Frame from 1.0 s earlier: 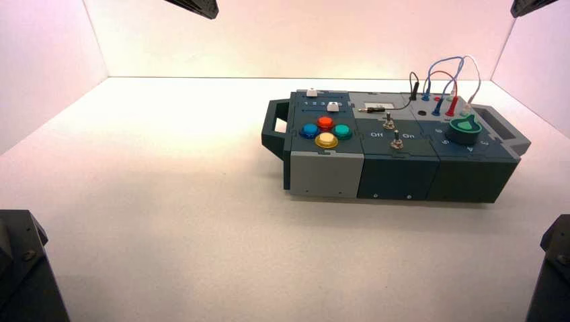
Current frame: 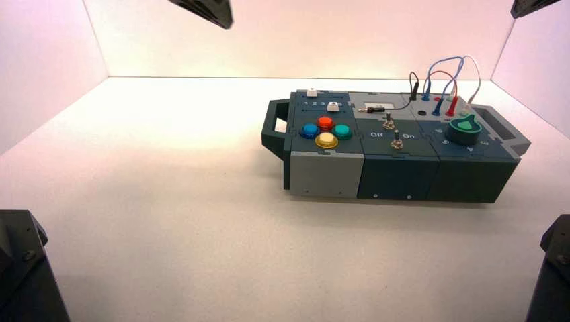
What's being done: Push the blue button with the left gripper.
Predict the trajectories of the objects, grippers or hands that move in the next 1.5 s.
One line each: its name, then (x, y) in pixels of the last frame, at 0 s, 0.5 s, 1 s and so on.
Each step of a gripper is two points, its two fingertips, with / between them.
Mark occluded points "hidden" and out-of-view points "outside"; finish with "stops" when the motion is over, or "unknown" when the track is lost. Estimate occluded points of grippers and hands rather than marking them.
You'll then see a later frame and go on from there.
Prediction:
robot's left gripper: (217, 17)/(217, 17) (267, 49)/(267, 49) (300, 92)/(300, 92) (308, 107)/(308, 107)

